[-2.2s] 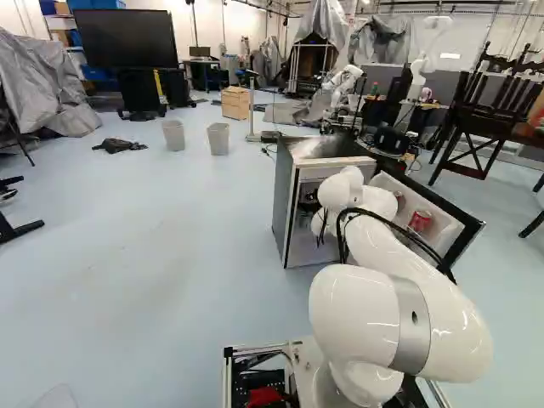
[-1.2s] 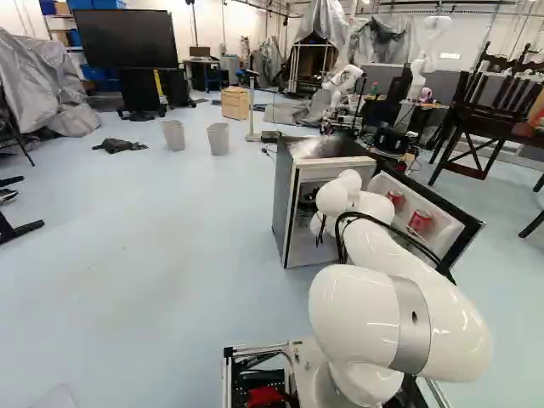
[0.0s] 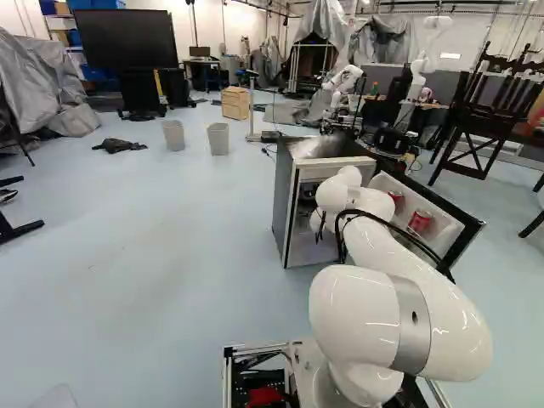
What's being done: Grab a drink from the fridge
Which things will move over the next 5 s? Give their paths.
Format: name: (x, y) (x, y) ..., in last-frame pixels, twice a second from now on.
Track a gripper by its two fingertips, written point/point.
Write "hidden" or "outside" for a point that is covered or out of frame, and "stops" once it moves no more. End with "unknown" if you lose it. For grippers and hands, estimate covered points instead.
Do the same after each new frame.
robot's right gripper: (293, 193)/(312, 187) (292, 193)/(311, 187) (296, 189)/(304, 187) (297, 189)/(303, 187) (297, 191)/(303, 189) (298, 194)/(304, 192) (299, 197)/(306, 195) (301, 199)/(308, 198) (303, 197)/(310, 196) (305, 195)/(313, 194) (309, 194)/(317, 194)

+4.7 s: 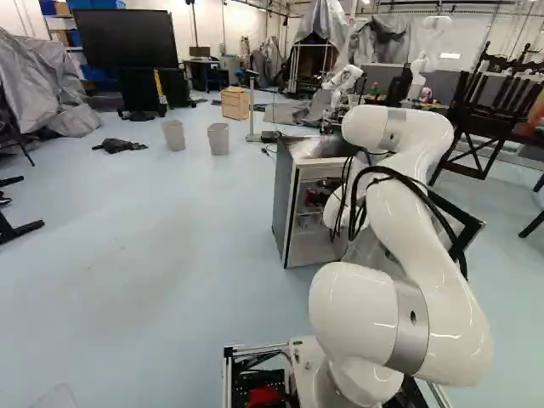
red soda can: (311, 198) (314, 202) (317, 205) (320, 205) (322, 200) (323, 194) (324, 187) (326, 183) (327, 177) (328, 170) (329, 164)
robot's right gripper: (307, 194)/(314, 193) (310, 197)/(318, 196) (313, 202)/(322, 202) (317, 202)/(326, 202) (318, 195)/(327, 195) (318, 189)/(327, 188) (319, 182)/(328, 181) (321, 178)/(330, 177) (322, 173)/(332, 172) (324, 165)/(334, 163) (325, 160)/(335, 158)

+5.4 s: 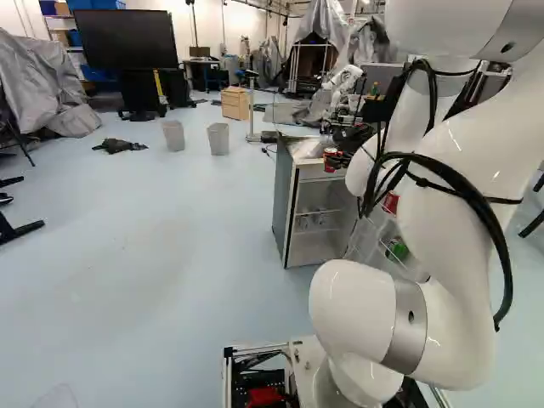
red soda can: (330, 160) (328, 155) (327, 150) stops
robot's right gripper: (325, 156)/(335, 154) (323, 153)/(333, 151) (322, 144)/(332, 142) (321, 143)/(330, 141) (319, 144)/(329, 142) (319, 144)/(328, 141) (318, 144)/(327, 143) (318, 145)/(327, 143) (313, 147)/(337, 143) (319, 147)/(348, 142) (336, 149)/(368, 145)

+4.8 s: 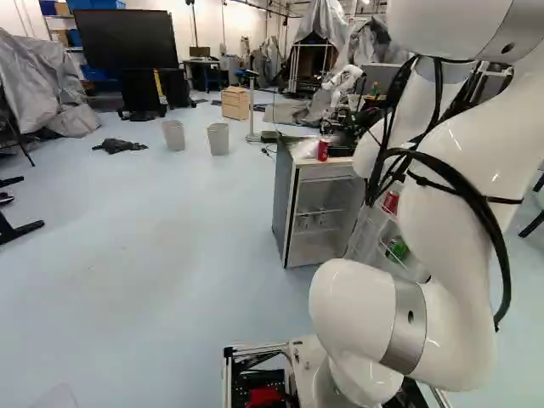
robot's right gripper: (329, 147)/(359, 143) (349, 152)/(382, 149) (370, 158)/(408, 157) (391, 163)/(433, 165) (410, 168)/(455, 174) (420, 177)/(464, 191) (423, 179)/(464, 197) (424, 181)/(460, 202) (430, 178)/(466, 198) (430, 184)/(464, 205) (427, 189)/(462, 210)

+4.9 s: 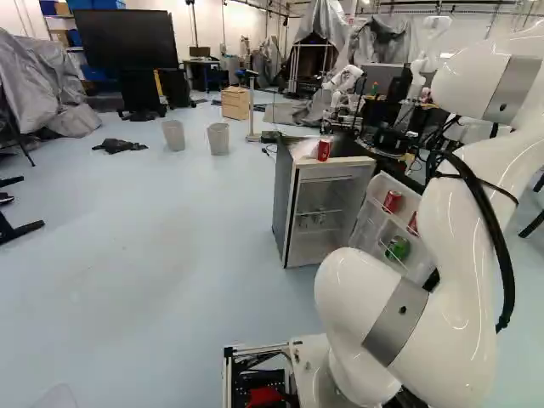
black mini fridge door: (406, 241) (406, 241) (405, 241) (395, 242) (386, 242) (378, 243) (370, 243) (358, 242) (348, 240) (340, 236) (335, 232)
robot's right gripper: (428, 188)/(462, 209) (426, 191)/(461, 212) (421, 191)/(456, 212) (416, 191)/(451, 212) (410, 192)/(444, 213) (402, 192)/(437, 213) (394, 193)/(429, 213) (385, 193)/(420, 213) (373, 192)/(407, 211) (361, 191)/(395, 209) (348, 190)/(382, 206)

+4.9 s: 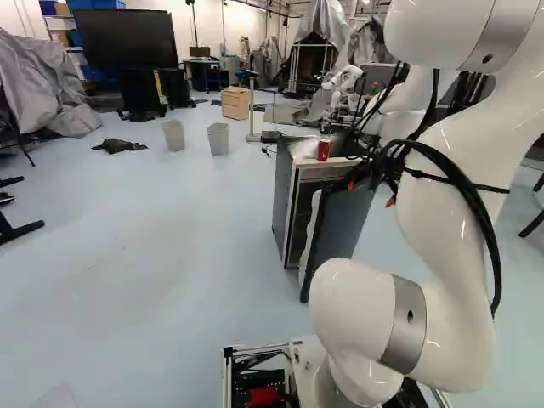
black mini fridge door: (336, 233) (333, 229) (332, 226) (332, 226) (332, 225) (332, 225) (332, 225) (332, 225) (331, 224) stops
robot's right gripper: (351, 191)/(385, 206) (341, 190)/(374, 204) (347, 195)/(383, 208) (348, 199)/(387, 203) (343, 206)/(379, 201) (337, 206)/(369, 200) (329, 200)/(359, 192) (325, 198)/(354, 190) (321, 195)/(349, 187) (317, 193)/(345, 184) (315, 191)/(342, 182)

